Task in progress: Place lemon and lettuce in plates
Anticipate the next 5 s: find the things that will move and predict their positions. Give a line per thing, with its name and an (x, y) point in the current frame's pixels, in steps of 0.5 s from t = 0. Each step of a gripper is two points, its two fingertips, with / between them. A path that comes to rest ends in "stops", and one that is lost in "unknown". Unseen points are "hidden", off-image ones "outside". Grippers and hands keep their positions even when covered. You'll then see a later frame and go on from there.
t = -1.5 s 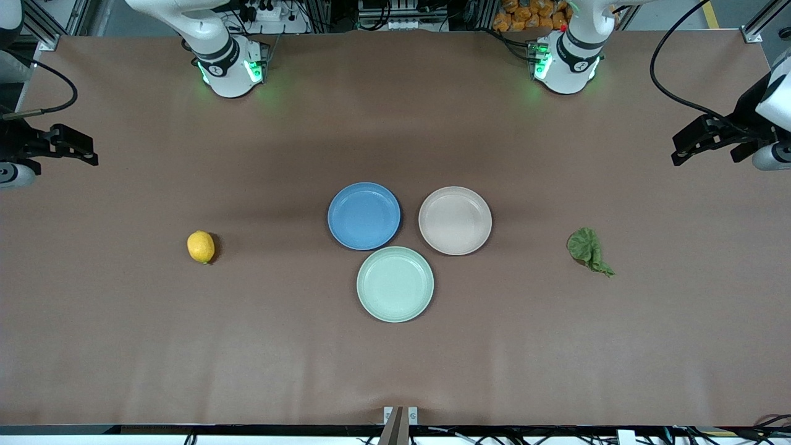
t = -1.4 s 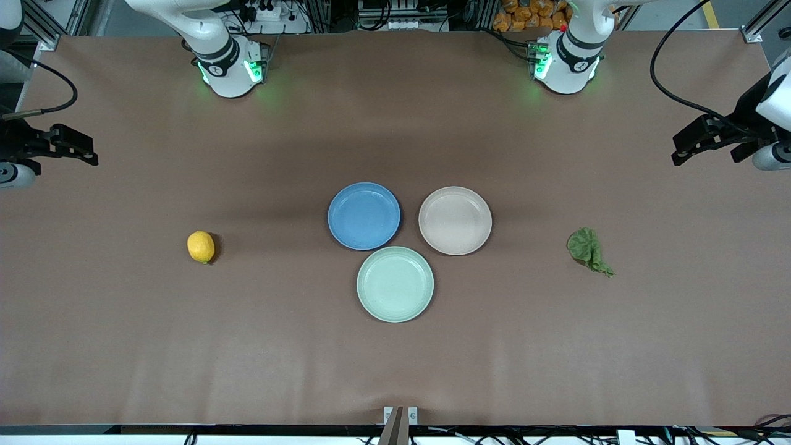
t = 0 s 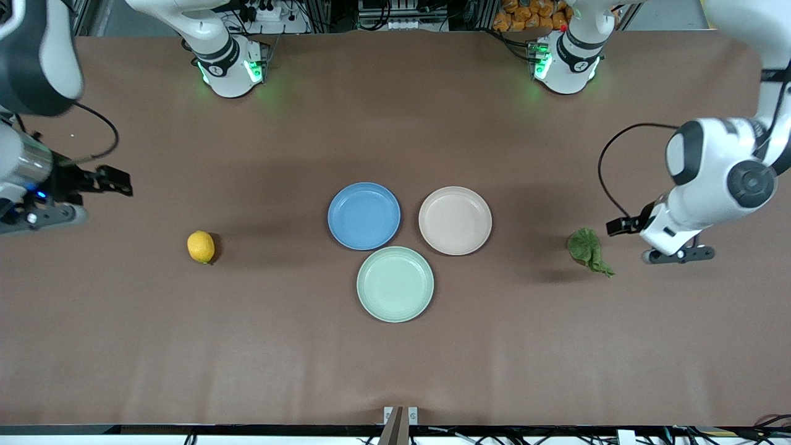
yellow lemon: (200, 247) (200, 247) (200, 247) (201, 248) (205, 249) (208, 251) (252, 246) (311, 237) (349, 225) (362, 219) (363, 218)
green lettuce leaf: (588, 250) (588, 250) (588, 250) (588, 250) (565, 237) (515, 220) (482, 216) (465, 215) stops
robot's left gripper: (612, 233)/(648, 230) (586, 250)/(617, 248) (582, 255)/(598, 254) (588, 256)/(589, 256) (573, 244)/(574, 244) (518, 228)/(520, 227) (477, 217)/(478, 216) (466, 234)/(485, 224) (506, 253)/(543, 238) (588, 231)/(634, 220) (633, 197)/(682, 188)
robot's right gripper: (84, 200)/(129, 192) (119, 221)/(160, 213) (154, 234)/(190, 227) (174, 242)/(207, 236) (191, 249)/(221, 244) (200, 250)/(220, 246) (240, 249)/(261, 246) (308, 235)/(328, 232) (343, 222)/(362, 219) (350, 223)/(378, 220) (334, 234)/(368, 232)

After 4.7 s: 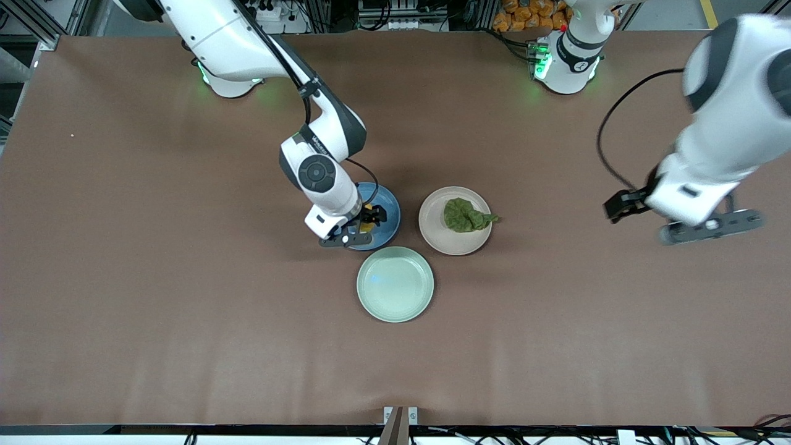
robot's left gripper: (616, 218)/(664, 209) (635, 182)/(685, 172) (650, 176)/(701, 170) (660, 167)/(710, 162) (659, 165)/(709, 159) (660, 162)/(710, 157) (657, 161)/(708, 156) (655, 160)/(705, 155) (653, 160)/(703, 155) (655, 157)/(706, 155) (661, 157)/(713, 155)
robot's right gripper: (345, 226)/(377, 223) (308, 248)/(342, 245) (203, 269)/(240, 264) (134, 263)/(174, 257) (84, 213)/(129, 208) (65, 173)/(112, 172) (46, 165)/(94, 167) stops

